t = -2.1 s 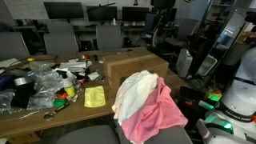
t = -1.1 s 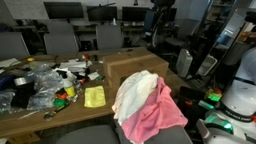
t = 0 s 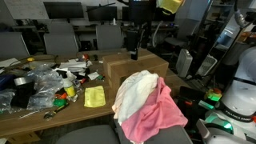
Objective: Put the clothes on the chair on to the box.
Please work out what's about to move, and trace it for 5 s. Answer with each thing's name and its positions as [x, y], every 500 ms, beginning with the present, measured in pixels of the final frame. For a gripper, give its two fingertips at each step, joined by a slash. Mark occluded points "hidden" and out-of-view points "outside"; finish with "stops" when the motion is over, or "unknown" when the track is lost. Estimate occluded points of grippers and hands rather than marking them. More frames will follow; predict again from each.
white cloth: [137, 94] [137, 94] [137, 94] [137, 94] [137, 94] [137, 94] [137, 94] [137, 94] [137, 94] [138, 86] [141, 71]
gripper: [143, 48]/[135, 58] [143, 57]/[135, 69] [145, 61]/[135, 72] [149, 65]/[139, 75] [151, 71]/[140, 82] [154, 76]/[143, 86] [154, 76]/[143, 86] [152, 74]/[140, 84] [150, 79]/[143, 85] [146, 75]/[144, 77] [147, 53]/[144, 54]

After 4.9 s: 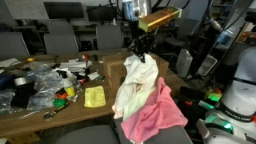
white cloth: [139, 78] [146, 54] [151, 42] [148, 38] [145, 37] [141, 38] [141, 37] [141, 36] [141, 45] [140, 68] [140, 68]
gripper: [146, 59]/[143, 61] [152, 36]/[148, 37] [155, 26]/[152, 27] [153, 23]/[150, 23] [148, 24]/[145, 24] [145, 27]/[142, 26] [146, 28]/[143, 27] [144, 25]/[142, 25] [144, 29]/[142, 29] [148, 34]/[139, 34] [151, 38]/[136, 39]

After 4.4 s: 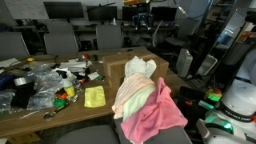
gripper: [148, 34]/[139, 33] [151, 37]/[136, 38] [151, 42]/[133, 45] [149, 52]/[132, 57] [147, 61]/[134, 66] [154, 67]/[146, 70] [157, 74]/[149, 78] [158, 75]/[149, 81] [160, 79]/[150, 86] [166, 86]/[157, 95] [168, 89]/[158, 98]

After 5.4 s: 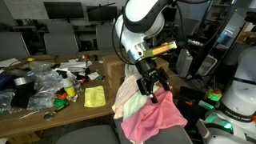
pink cloth: [154, 116] [154, 116] [154, 116] [153, 111] [153, 85] [149, 65] [146, 48] [145, 44] [143, 39] [142, 35] [142, 33]
gripper: [168, 92]/[157, 102] [168, 93]/[157, 103] [167, 97]/[161, 103] [164, 95]/[162, 96] [162, 69]/[160, 70] [160, 44]/[158, 44] [154, 35]/[153, 35] [153, 30]/[151, 30] [148, 26]/[147, 26] [147, 21]/[145, 20] [147, 19]/[145, 19]

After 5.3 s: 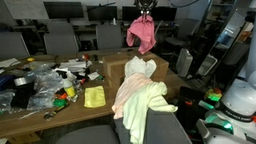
pink cloth: [142, 33] [140, 34] [139, 38] [135, 57] stops
gripper: [146, 19]/[144, 19] [143, 20]/[142, 20] [143, 19]/[140, 19] [147, 17]/[136, 17] [147, 21]/[132, 21] [147, 32]/[133, 39] [152, 41]/[141, 51] [152, 45]/[146, 56] [146, 44]/[142, 56] [143, 49]/[140, 61] [145, 62]/[143, 70]

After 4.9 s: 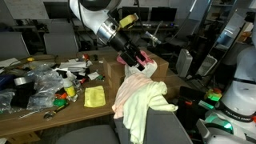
gripper: [144, 60]/[143, 69] [145, 67]/[141, 72] [141, 69]/[133, 76] [141, 74]/[132, 83] [150, 75]/[141, 85] [154, 78]/[148, 88] [154, 80]/[148, 89] [156, 85]/[149, 93] [157, 85]/[150, 94] [155, 85]/[148, 94] [155, 85]/[147, 94]

